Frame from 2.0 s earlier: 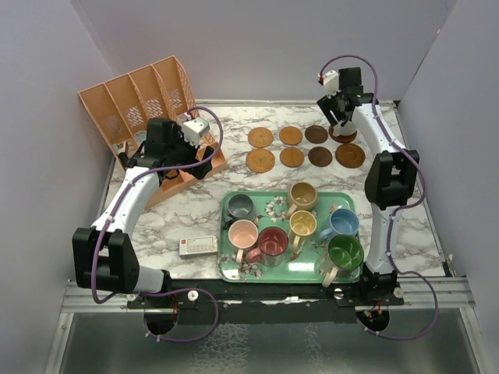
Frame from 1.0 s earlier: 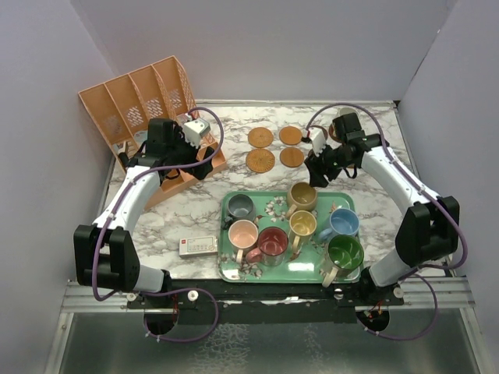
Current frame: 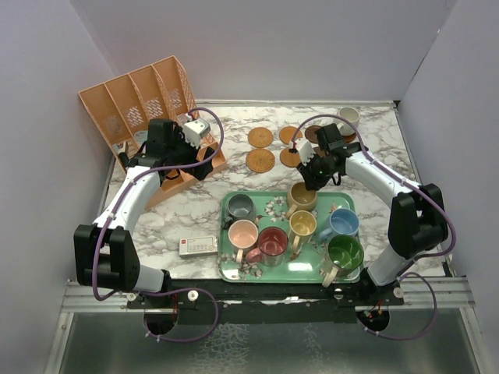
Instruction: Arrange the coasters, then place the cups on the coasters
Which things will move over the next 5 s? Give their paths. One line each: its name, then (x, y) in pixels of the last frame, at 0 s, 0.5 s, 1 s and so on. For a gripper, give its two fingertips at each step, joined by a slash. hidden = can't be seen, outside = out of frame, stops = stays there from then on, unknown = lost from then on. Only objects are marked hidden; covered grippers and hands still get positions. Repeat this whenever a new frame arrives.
tan round mug: (302, 198) (304, 187) (307, 177) (325, 162) (347, 149) (354, 144) (354, 144) (353, 145) (354, 147) stops
robot's right gripper: (306, 188)/(309, 185) (309, 187)/(311, 186) (312, 169)/(314, 168) (339, 151)/(341, 149) (363, 139)/(365, 138) (363, 131)/(365, 130) (360, 135)/(362, 133) (360, 132)/(361, 131) (362, 135)/(364, 133) stops

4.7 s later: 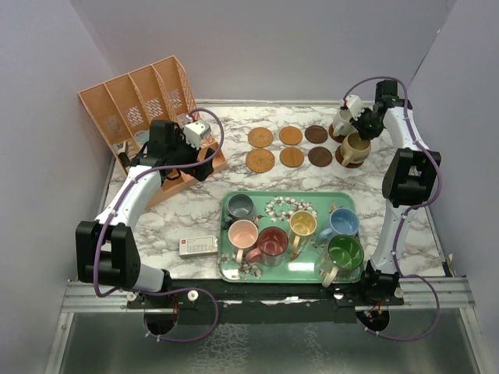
robot's right gripper: (361, 138)/(363, 136) (361, 138)/(363, 136) (361, 138)/(362, 136) (361, 138)/(362, 136) (361, 138)/(362, 136) (360, 138)/(362, 137) (359, 140)/(361, 138) (357, 143)/(361, 138) (358, 138)/(366, 129) (355, 136)/(369, 123) (345, 187)/(357, 173)

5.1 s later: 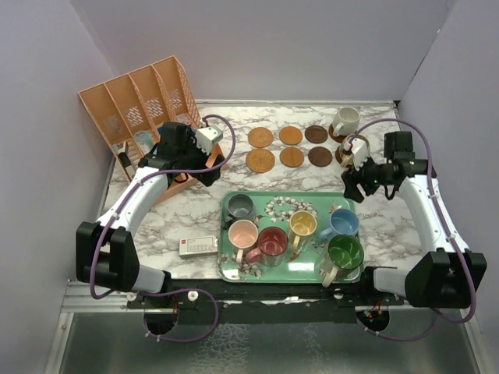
light blue mug: (341, 224) (341, 224) (341, 224) (340, 223) (338, 218) (338, 211) (339, 175) (326, 139) (319, 131) (317, 127) (317, 125)
robot's right gripper: (345, 194)/(357, 181) (348, 218)/(357, 208) (347, 216)/(351, 211) (347, 213)/(349, 211) (346, 207)/(348, 205) (345, 200)/(347, 198) (347, 164)/(349, 162) (334, 126)/(336, 124) (325, 118)/(326, 116) (322, 116)/(324, 114) (324, 114)/(325, 112)

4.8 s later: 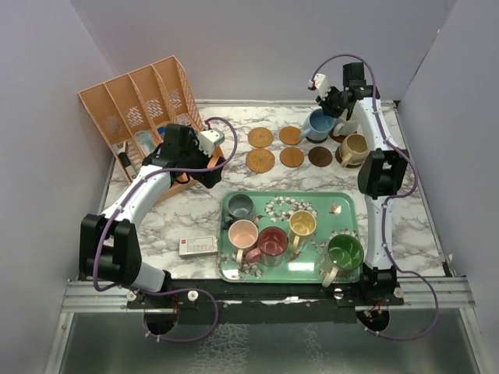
robot's right gripper: (324, 113)/(325, 111) (324, 114)/(325, 112) (324, 114)/(326, 111) (324, 109)/(326, 106) (323, 108)/(328, 102) (308, 113)/(318, 108) (303, 122)/(313, 118) (306, 121)/(312, 118) (306, 121)/(309, 119) stops

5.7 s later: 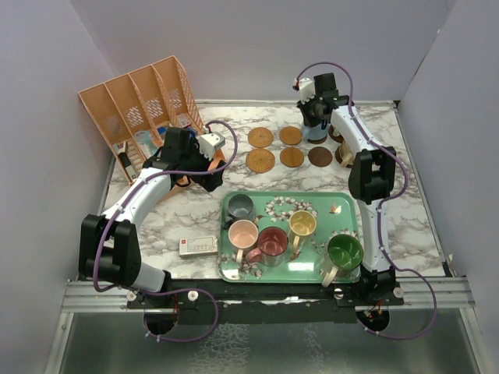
robot's right gripper: (305, 123)/(307, 122) (306, 125)/(308, 124) (308, 125)/(310, 124) (308, 127)/(309, 126) (307, 127)/(309, 126) (308, 127)/(310, 126) (308, 127)/(310, 125) (309, 127)/(312, 124) (310, 116)/(319, 108) (312, 150)/(321, 138) (304, 210)/(309, 193)

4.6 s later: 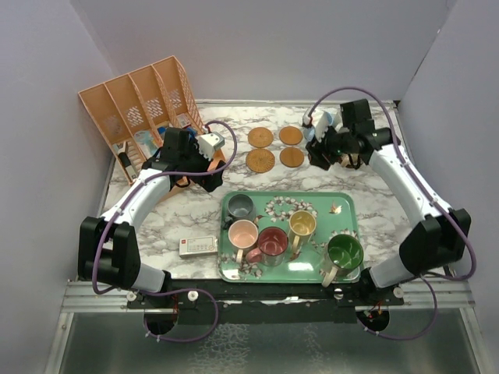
yellow mug: (302, 229) (302, 229) (302, 229) (302, 228) (305, 207) (312, 182) (323, 151) stops
robot's right gripper: (310, 162)/(318, 149) (305, 214)/(309, 197) (302, 215)/(305, 204) (302, 213)/(304, 209) (303, 204)/(304, 202) (314, 168)/(315, 166) (325, 138)/(326, 136) stops

